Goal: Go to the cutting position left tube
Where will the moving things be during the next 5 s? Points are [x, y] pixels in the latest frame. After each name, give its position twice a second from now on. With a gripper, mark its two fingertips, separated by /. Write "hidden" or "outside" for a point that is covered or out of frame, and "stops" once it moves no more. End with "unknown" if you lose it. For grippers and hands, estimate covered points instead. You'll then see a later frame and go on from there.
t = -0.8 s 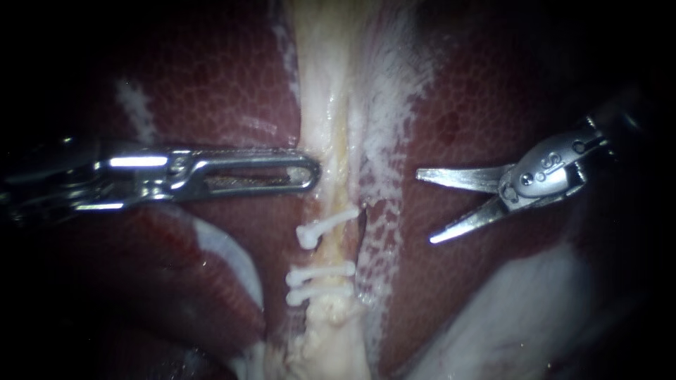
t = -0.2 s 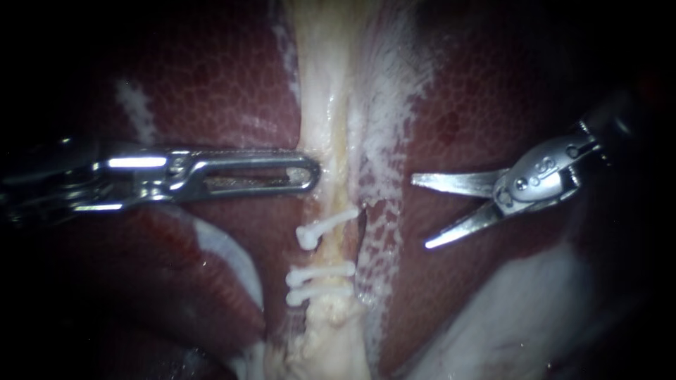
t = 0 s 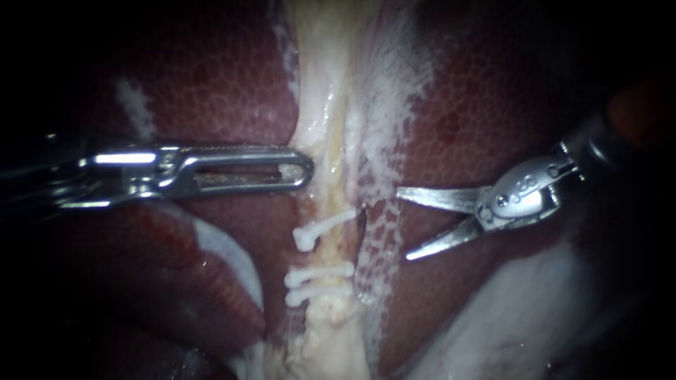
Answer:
pale duct with white clips: [325, 203] [309, 205] [306, 206] stops
left gripper: [313, 165]/[312, 172] [283, 158]/[282, 166] stops
right gripper: [397, 193]/[407, 258] [354, 221]/[365, 285] [332, 228]/[346, 291] [312, 234]/[327, 295] [316, 232]/[333, 293] [319, 234]/[326, 294] [315, 239]/[311, 299] [311, 247]/[302, 306] [307, 245]/[292, 300] [305, 244]/[287, 298] [302, 243]/[287, 292]

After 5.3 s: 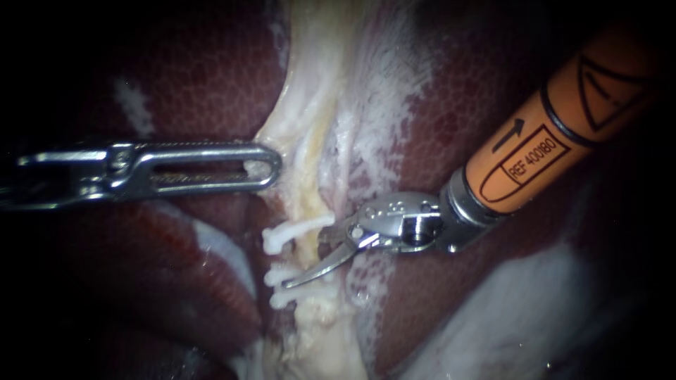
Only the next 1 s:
right gripper: [299, 242]/[284, 286] [274, 256]/[271, 260] [271, 255]/[269, 257]

